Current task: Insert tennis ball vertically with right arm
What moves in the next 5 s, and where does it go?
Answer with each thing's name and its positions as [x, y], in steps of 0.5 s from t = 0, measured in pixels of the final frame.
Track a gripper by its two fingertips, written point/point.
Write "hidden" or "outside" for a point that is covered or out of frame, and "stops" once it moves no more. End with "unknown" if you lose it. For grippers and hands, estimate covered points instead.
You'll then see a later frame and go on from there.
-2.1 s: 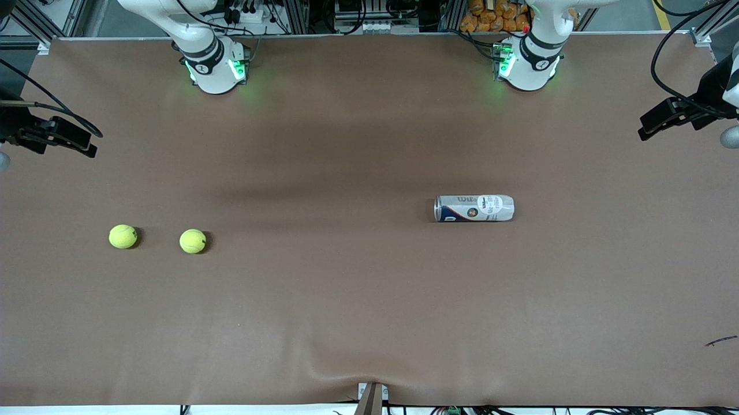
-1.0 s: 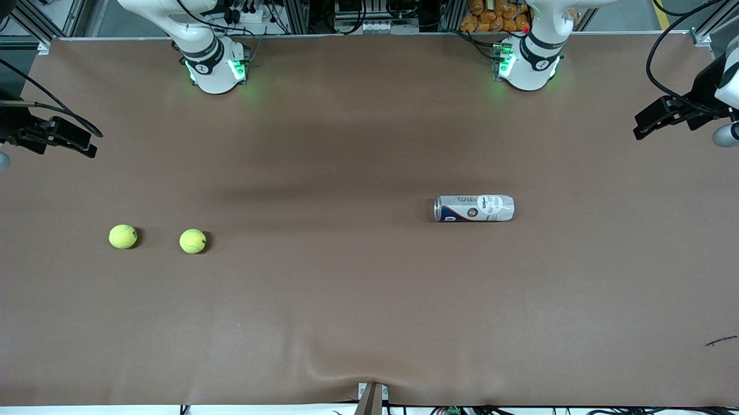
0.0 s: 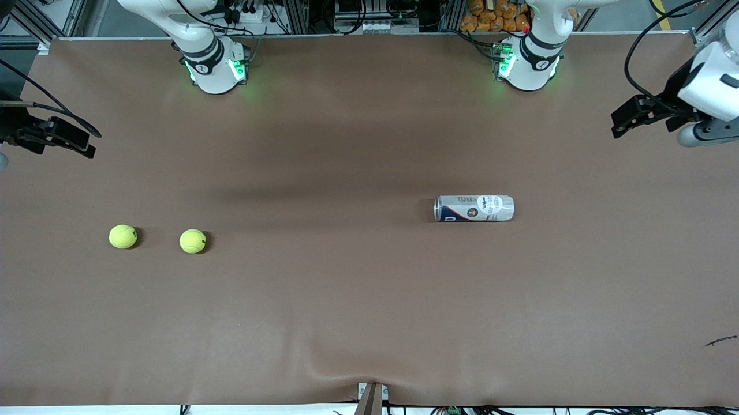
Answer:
robot's left gripper: [615, 135]/[665, 128] [594, 133]/[644, 129] [573, 130]/[623, 128] [542, 132]/[588, 138] [536, 145]/[576, 161] [516, 149]/[546, 174] [515, 160]/[533, 190] [502, 174]/[511, 205] [490, 184]/[496, 215] [483, 188]/[486, 218] [479, 190]/[483, 219]

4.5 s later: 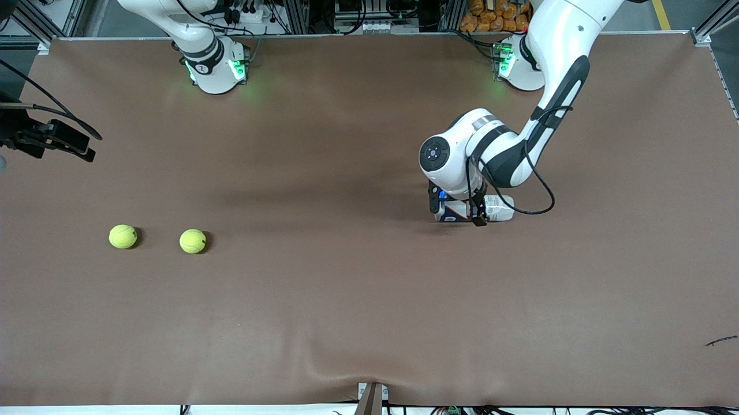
tennis ball can: [473, 209] [473, 209] [473, 209] [473, 209] [473, 210] [473, 210] [473, 211] [473, 212] [465, 217] [436, 232] [401, 246]
robot's left gripper: [483, 188]/[486, 218] [480, 190]/[484, 219] [481, 193]/[483, 222] [478, 194]/[479, 222] [476, 195]/[476, 223] [476, 197]/[476, 223] [475, 198]/[475, 222] [475, 200]/[475, 221] [470, 206]/[470, 227] [437, 220]/[439, 242] [399, 236]/[408, 256]
robot's right gripper: [45, 154]/[92, 157] [47, 156]/[93, 159] [48, 157]/[95, 160] [56, 161]/[102, 164] [92, 187]/[134, 189] [145, 223]/[183, 223] [157, 233]/[189, 235] [172, 238]/[202, 240] [177, 238]/[207, 240] [177, 243]/[202, 245] [177, 243]/[197, 244]

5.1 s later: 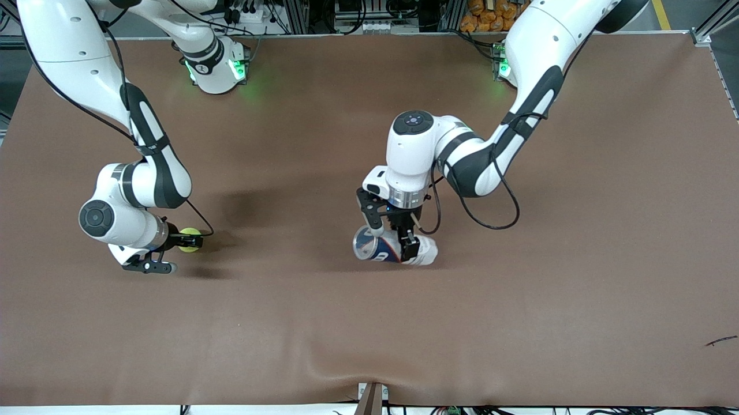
tennis ball can: [396, 248] [369, 259] [350, 255] stops
yellow tennis ball: [189, 240] [183, 241] [178, 247] [174, 251] [195, 246] [242, 240] [313, 238] [330, 245] [334, 246] [338, 246] [342, 250]
robot's left gripper: [395, 239]/[404, 259] [368, 254]/[386, 273] [342, 251]/[361, 272] [334, 248]/[351, 269] stops
robot's right gripper: [177, 242]/[197, 244] [172, 244]/[192, 246] [166, 250]/[187, 252] [155, 258]/[177, 260] [179, 247]/[201, 254] [232, 239]/[252, 252] [309, 232]/[326, 248] [318, 241]/[335, 256] [326, 239]/[344, 253] [325, 239]/[343, 253] [320, 234]/[347, 255]

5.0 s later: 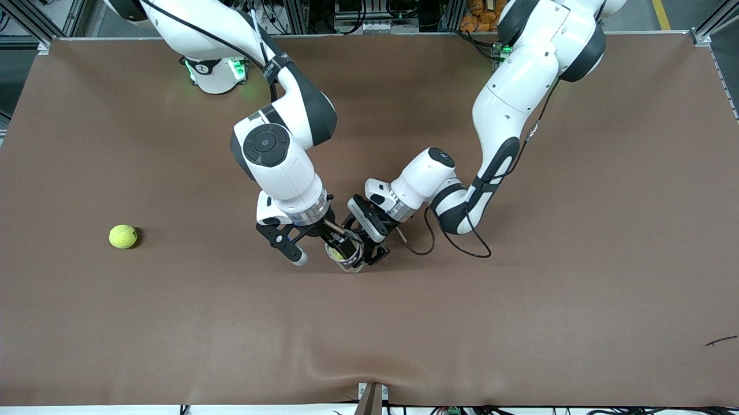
yellow tennis ball: [122, 236] [122, 236] hidden [122, 236] [122, 236] [122, 236] [122, 236] [122, 238] [122, 250] [174, 247] [246, 237]
robot's right gripper: [320, 234]/[347, 255] [303, 243]/[329, 265] [191, 261]/[222, 278] [144, 246]/[175, 256] [109, 235]/[141, 241] [100, 231]/[130, 234] [102, 231]/[131, 234] [111, 235]/[132, 237] [108, 252]/[131, 252] [159, 259]/[180, 260] [257, 231]/[279, 240]

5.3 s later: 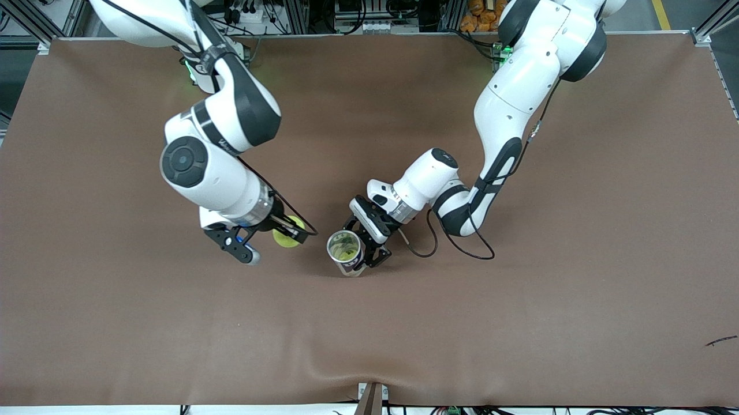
yellow tennis ball: [289, 231] [320, 247] [339, 248] [347, 246] stops
robot's left gripper: [339, 248]/[354, 269] [340, 246]/[355, 267] [342, 247]/[357, 268] [343, 247]/[357, 268] [343, 247]/[357, 268] [345, 243]/[363, 269] [357, 242]/[375, 267] [370, 239]/[389, 263] [383, 238]/[402, 261] [406, 251]/[428, 273] [434, 269]/[460, 289]
robot's right gripper: [284, 224]/[303, 237] [319, 243]/[334, 260] [338, 238]/[354, 254] [336, 230]/[359, 252] [325, 235]/[348, 258] [264, 241]/[293, 258] [214, 246]/[244, 256] [195, 229]/[226, 232] [158, 221]/[192, 217] [126, 201]/[164, 195] [103, 171]/[148, 160]

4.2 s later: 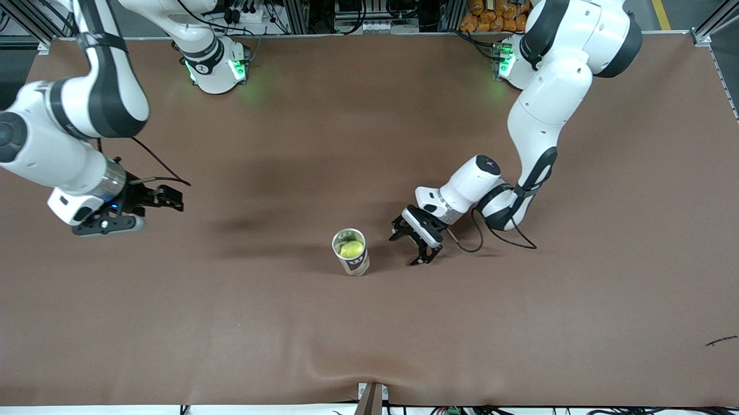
robot's left gripper: [391, 241]/[411, 264] [420, 261]/[444, 281] [448, 277]/[475, 296] [481, 296]/[511, 312] [502, 315]/[536, 329] [499, 332]/[534, 342] [500, 338]/[535, 347] [502, 328]/[537, 335] [509, 304]/[545, 312] [528, 268]/[565, 277] [532, 233]/[572, 243]
robot's right gripper: [144, 212]/[179, 207] [111, 188]/[151, 181] [100, 163]/[146, 151] [63, 161]/[109, 159] [64, 158]/[109, 158] [51, 158]/[97, 154] [39, 159]/[85, 156] [27, 151]/[72, 150] [36, 142]/[80, 141] [38, 142]/[83, 140] [50, 146]/[95, 143]

